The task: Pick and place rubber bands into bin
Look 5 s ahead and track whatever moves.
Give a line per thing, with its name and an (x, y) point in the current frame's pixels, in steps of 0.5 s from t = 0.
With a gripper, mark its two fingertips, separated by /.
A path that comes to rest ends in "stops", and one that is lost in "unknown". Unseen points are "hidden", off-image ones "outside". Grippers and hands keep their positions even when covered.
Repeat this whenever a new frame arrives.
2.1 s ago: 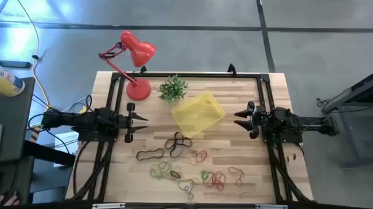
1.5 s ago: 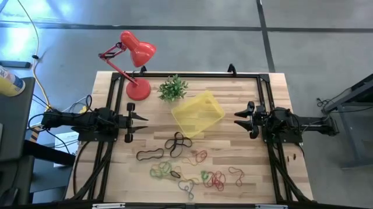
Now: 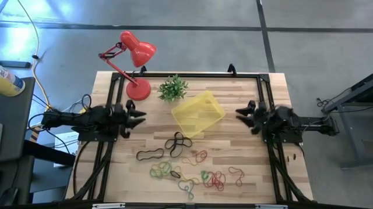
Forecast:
large black rubber band: (150, 154) (150, 154) (150, 154) (150, 154) (150, 154) (150, 154) (150, 154) (150, 154) (164, 139) (179, 123) (189, 114)
robot's left gripper: (147, 114)/(146, 119) (146, 111)/(146, 115) (145, 130)/(142, 134) (144, 148)/(142, 150) (147, 147)/(146, 150) (153, 146)/(151, 153) (152, 149)/(151, 153) (152, 150)/(152, 150) (164, 135)/(164, 135) (183, 102)/(183, 102) (194, 109)/(194, 109)
robot's right gripper: (236, 115)/(235, 110) (262, 87)/(257, 86) (247, 100)/(243, 96) (214, 127)/(215, 121) (220, 138)/(220, 133) (227, 142)/(229, 134) (228, 142)/(230, 135) (228, 141)/(230, 135) (228, 139)/(230, 133) (227, 137)/(229, 132) (226, 134)/(228, 129)

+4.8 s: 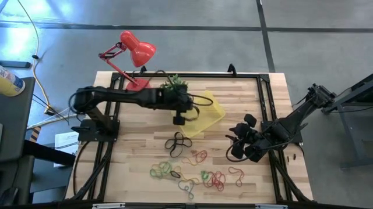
large black rubber band: (188, 113) (192, 116) (200, 119) stops
robot's left gripper: (191, 105)/(191, 105) (195, 110)/(195, 110) (197, 112)/(195, 119) (175, 136)/(171, 140) (175, 151)/(170, 153) (174, 153)/(169, 155) (173, 154)/(169, 156) (171, 154)/(170, 155) (176, 154)/(176, 154) (194, 139)/(194, 139) (196, 114)/(196, 114)

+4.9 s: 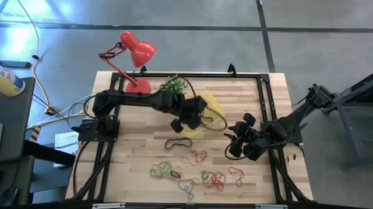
large black rubber band: (178, 143) (178, 143) (178, 143) (178, 143) (178, 143) (178, 143) (178, 143) (178, 143) (178, 140) (180, 127) (184, 118)
robot's left gripper: (197, 118)/(197, 118) (191, 113)/(191, 113) (192, 114)/(189, 117) (180, 131)/(175, 136) (173, 141)/(170, 147) (170, 144)/(170, 151) (167, 144)/(167, 151) (168, 146)/(168, 147) (166, 148)/(166, 148) (174, 132)/(174, 132) (184, 112)/(184, 112)
robot's right gripper: (225, 134)/(227, 128) (224, 134)/(227, 129) (225, 138)/(227, 133) (227, 141)/(230, 136) (228, 137)/(230, 131) (231, 134)/(233, 129) (231, 134)/(233, 129) (231, 133)/(233, 128) (230, 132)/(232, 127) (229, 129)/(231, 124) (227, 128)/(230, 123)

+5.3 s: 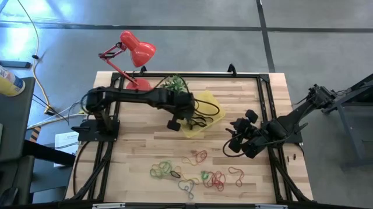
robot's left gripper: (186, 115)/(186, 115) (186, 119)/(186, 119) (187, 118)/(186, 120) (185, 127)/(182, 131) (181, 158)/(178, 162) (176, 177)/(173, 181) (174, 177)/(171, 181) (175, 175)/(172, 179) stops
robot's right gripper: (226, 128)/(229, 123) (226, 128)/(229, 123) (226, 128)/(229, 123) (226, 129)/(229, 124) (227, 129)/(229, 124) (229, 133)/(231, 127) (229, 135)/(231, 130) stops

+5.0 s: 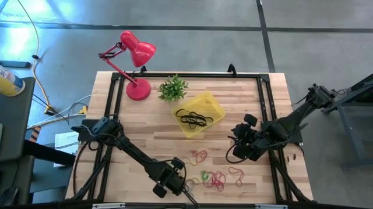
robot's left gripper: (174, 178)/(173, 178) (174, 175)/(174, 175) (180, 156)/(180, 156) (186, 127)/(186, 127) (189, 119)/(189, 119) (189, 120)/(188, 121) (188, 119)/(184, 125) (183, 122)/(179, 128) (182, 122)/(178, 128) (182, 123)/(178, 129) (180, 124)/(176, 130)
robot's right gripper: (229, 136)/(230, 130) (229, 136)/(231, 131) (228, 136)/(230, 130) (227, 132)/(230, 127) (225, 133)/(227, 129) (224, 135)/(227, 130) (227, 147)/(229, 142) (242, 170)/(243, 165) (240, 176)/(244, 167) stops

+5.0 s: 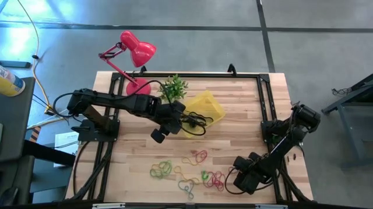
red rubber band: (237, 176) (236, 175) (235, 173) hidden hidden hidden hidden (205, 102) stops
robot's left gripper: (180, 124)/(176, 130) (180, 126)/(175, 132) (178, 126)/(174, 132) (173, 126)/(169, 131) (171, 128)/(167, 134) (163, 130)/(160, 136) (161, 127)/(159, 135) (161, 126)/(159, 133) (160, 126)/(159, 133) (162, 121)/(161, 128) (163, 120)/(161, 127)
robot's right gripper: (240, 175)/(243, 169) (242, 171)/(243, 171) (237, 169)/(237, 169) (226, 150)/(226, 150) (217, 119)/(217, 119) (212, 97)/(212, 97) (207, 100)/(207, 100) (207, 99)/(207, 99) (204, 103)/(206, 100) (206, 126)/(206, 122) (205, 151)/(204, 146)

